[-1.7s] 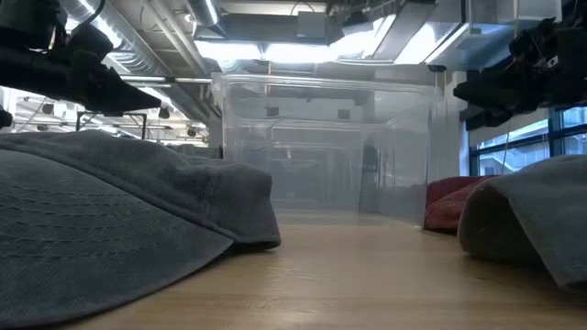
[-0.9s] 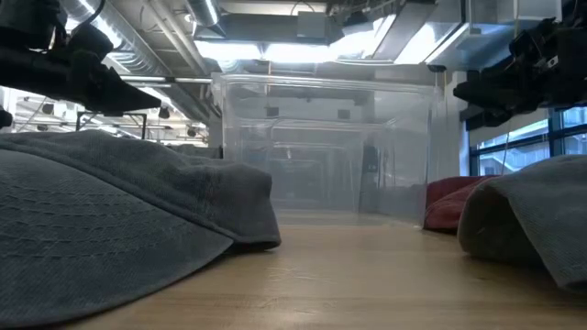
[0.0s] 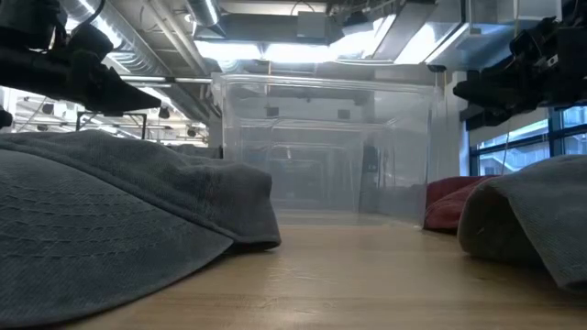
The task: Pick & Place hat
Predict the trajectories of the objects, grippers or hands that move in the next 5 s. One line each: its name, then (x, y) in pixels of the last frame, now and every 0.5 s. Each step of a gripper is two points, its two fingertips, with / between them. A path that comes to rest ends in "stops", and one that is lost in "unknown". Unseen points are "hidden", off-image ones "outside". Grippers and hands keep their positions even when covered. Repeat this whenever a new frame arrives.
gray baseball cap: (424, 199) (424, 199) (424, 199) (424, 199) (424, 199) (424, 199) (424, 199) (424, 199) (430, 184) (405, 103) (355, 47)
robot's right gripper: (460, 92)/(457, 95) (457, 92)/(453, 97) (459, 77)/(449, 95) (432, 81)/(443, 91) (399, 134)/(412, 139) (406, 195)/(421, 194) (411, 217)/(424, 216) (420, 218)/(423, 218) (425, 180)/(425, 180) (411, 76)/(412, 76) outside

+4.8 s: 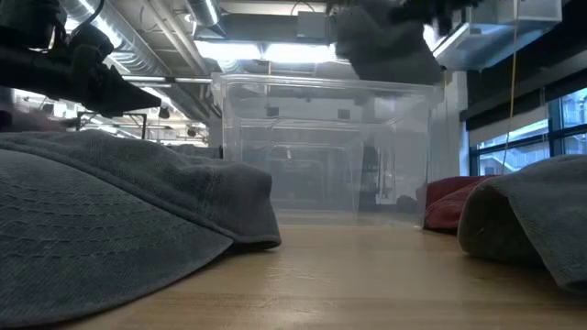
gray baseball cap: (385, 44) (309, 50) (272, 96) (273, 139) (274, 145) (278, 153) stops
robot's left gripper: (161, 105)/(161, 104) (161, 105)/(161, 104) (161, 105)/(161, 105) (161, 105)/(161, 105) (161, 105)/(161, 105) (161, 106)/(161, 105) (161, 105)/(161, 105) (161, 104)/(161, 104) (161, 104)/(161, 103) (157, 111)/(162, 104) (149, 127)/(158, 122)
robot's right gripper: (392, 15)/(392, 15) (325, 15)/(325, 15) (286, 68)/(286, 68) (281, 109)/(282, 109) (283, 106)/(291, 110) (291, 96)/(301, 100) (298, 61)/(306, 65) (349, 38)/(346, 49) (404, 63)/(400, 72) (412, 84)/(412, 89) (412, 84)/(412, 89)

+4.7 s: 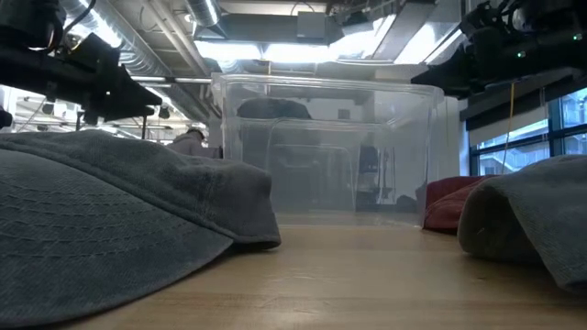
red baseball cap: hidden hidden hidden hidden hidden hidden hidden hidden (171, 128) (200, 85) (243, 43)
robot's left gripper: (155, 113)/(162, 104) (146, 133)/(154, 128) (128, 162)/(142, 161) (133, 167)/(147, 166) (116, 180)/(138, 178) (112, 157)/(128, 155) (98, 176)/(108, 181) (112, 185)/(114, 186) (129, 120)/(129, 120) (172, 44)/(172, 44) outside
robot's right gripper: (412, 84)/(412, 89) (412, 84)/(412, 89) (412, 86)/(412, 90) (412, 87)/(412, 91) (412, 87)/(412, 91) (412, 87)/(412, 91) (413, 88)/(412, 92) (413, 88)/(412, 92) (413, 88)/(412, 92) (409, 62)/(410, 73) (412, 28)/(409, 43)

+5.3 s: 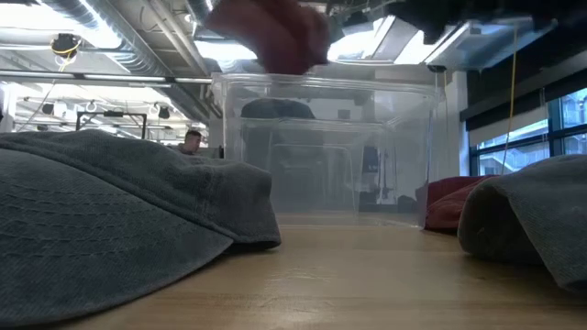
red baseball cap: (273, 29) (314, 27) (322, 23) (325, 21) (319, 23) (309, 37) (298, 54) (287, 69) (285, 72) (288, 75) (289, 75)
robot's left gripper: outside outside outside outside outside outside outside outside (299, 1)/outside (298, 8)/(301, 3) (303, 15)/(308, 5)
robot's right gripper: outside/(387, 9) outside outside outside outside outside outside outside (307, 6)/(307, 7) stops

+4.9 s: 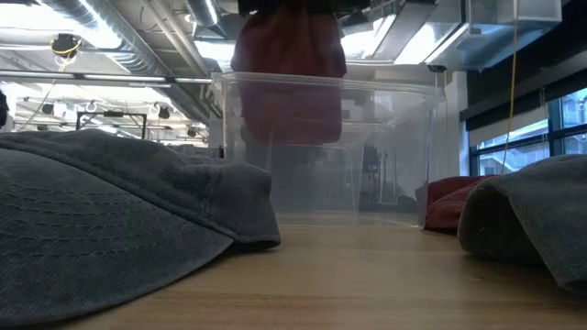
red baseball cap: (290, 76) (287, 73) (285, 70) (287, 84) (291, 111) (290, 125) (289, 139) (294, 151) (301, 161) stops
robot's left gripper: (300, 13)/(304, 3) (306, 10)/(306, 9) (306, 9)/(307, 8) (310, 19)/(311, 18) (318, 71)/(319, 71) (301, 85)/(302, 85) (298, 84)/(299, 84) (294, 88)/(305, 84) (288, 80)/(304, 74) (273, 64)/(285, 57) (280, 47)/(285, 34)
robot's right gripper: (306, 6)/(306, 6) (307, 5)/(307, 6) (333, 1)/(329, 5) (388, 3)/(378, 16) (411, 31)/(401, 44) (416, 44)/(405, 56) (419, 50)/(407, 61) (419, 51)/(408, 62) (420, 53)/(409, 64) (435, 78)/(423, 91) (450, 150)/(445, 156)

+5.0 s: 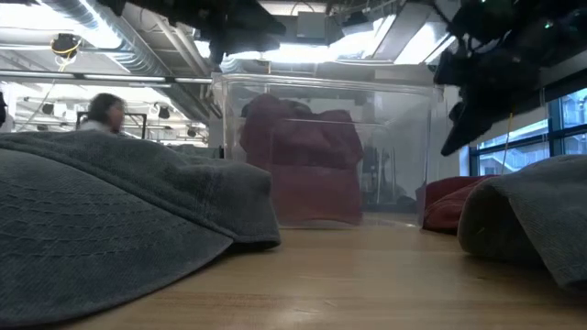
red baseball cap: (475, 204) (474, 206) (477, 205) (483, 144) (431, 46) (393, 53) (381, 42) (371, 40) (353, 44) (333, 49) (316, 53)
robot's left gripper: (280, 47)/(285, 34) (281, 47)/(286, 34) (281, 47)/(285, 35) (284, 36)/(289, 23) (311, 17)/(317, 2) (342, 2)/outside (337, 12)/outside (342, 4)/outside outside outside outside
robot's right gripper: (450, 150)/(445, 156) (459, 192)/(457, 195) (465, 201)/(465, 201) (469, 127)/(468, 127) (428, 6)/(427, 6) (392, 14)/(392, 14) outside outside outside (421, 31)/(420, 36) (439, 43)/(439, 49)

